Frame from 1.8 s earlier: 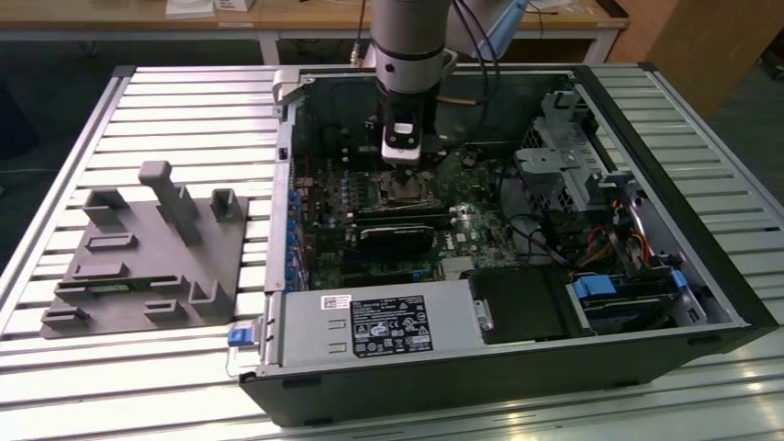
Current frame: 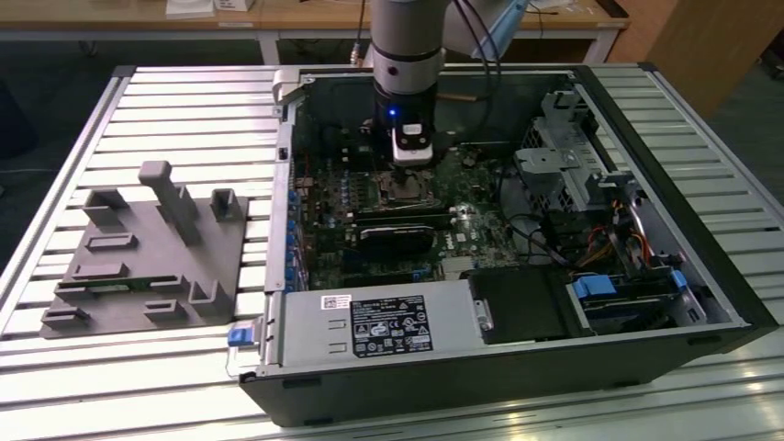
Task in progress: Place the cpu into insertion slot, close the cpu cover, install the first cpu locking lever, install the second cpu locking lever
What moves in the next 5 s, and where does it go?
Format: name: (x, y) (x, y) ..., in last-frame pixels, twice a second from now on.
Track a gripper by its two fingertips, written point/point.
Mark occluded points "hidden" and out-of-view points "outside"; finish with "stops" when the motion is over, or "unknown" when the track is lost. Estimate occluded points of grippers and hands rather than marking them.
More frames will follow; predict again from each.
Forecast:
gripper: (403, 188)/(402, 188) (402, 188)/(402, 188) (402, 188)/(401, 188) (401, 187)/(401, 187) (401, 188)/(400, 188) (400, 189)/(400, 189) (400, 192)/(400, 192) (396, 193)/(396, 193) (392, 194)/(392, 194) stops

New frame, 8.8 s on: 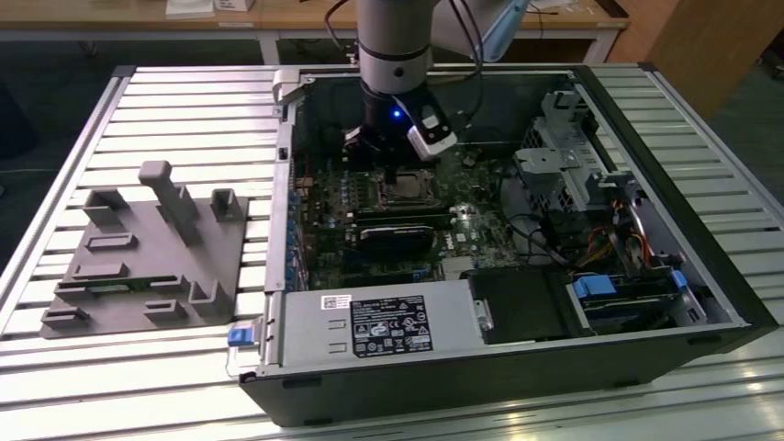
gripper: (391, 187)/(391, 187) (397, 187)/(396, 187) (407, 186)/(407, 186) (411, 186)/(411, 186) (412, 181)/(411, 181) (412, 175)/(412, 175) stops

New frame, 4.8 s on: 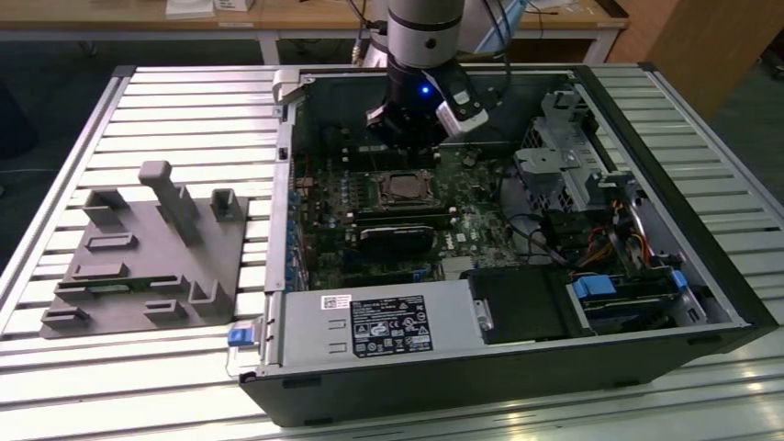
gripper: (411, 172)/(410, 172) (411, 171)/(411, 171) (411, 168)/(411, 168) (411, 167)/(411, 167) (411, 166)/(411, 167) (410, 166)/(410, 167) (404, 167)/(404, 167) (397, 167)/(396, 167) (391, 168)/(390, 168) (386, 168)/(386, 168) (382, 168)/(381, 168)

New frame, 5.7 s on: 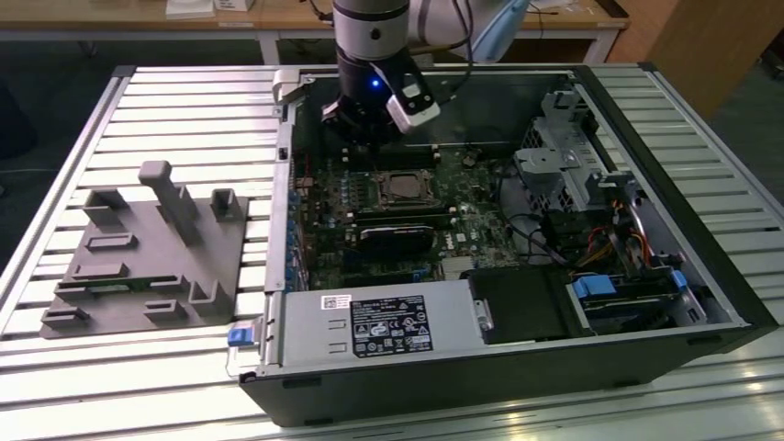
metal cpu locking lever: (372, 158) (372, 158) (372, 158) (372, 158) (372, 158) (372, 158) (374, 158) (382, 156) (391, 159) (399, 163) (399, 163)
gripper: (374, 169)/(374, 170) (369, 170)/(369, 171) (365, 170)/(365, 170) (363, 163)/(362, 163) (361, 156)/(360, 156) (360, 153)/(360, 153) (362, 153)/(362, 153) (377, 152)/(376, 152) (387, 152)/(387, 152) stops

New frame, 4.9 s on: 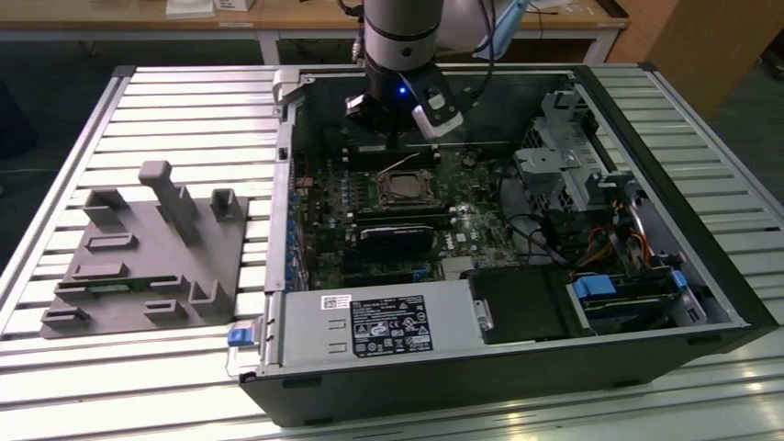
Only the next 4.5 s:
gripper: (392, 152)/(391, 152) (394, 156)/(394, 156) (397, 159)/(397, 159) (398, 162)/(398, 162) (400, 164)/(400, 164) (403, 165)/(403, 165) stops

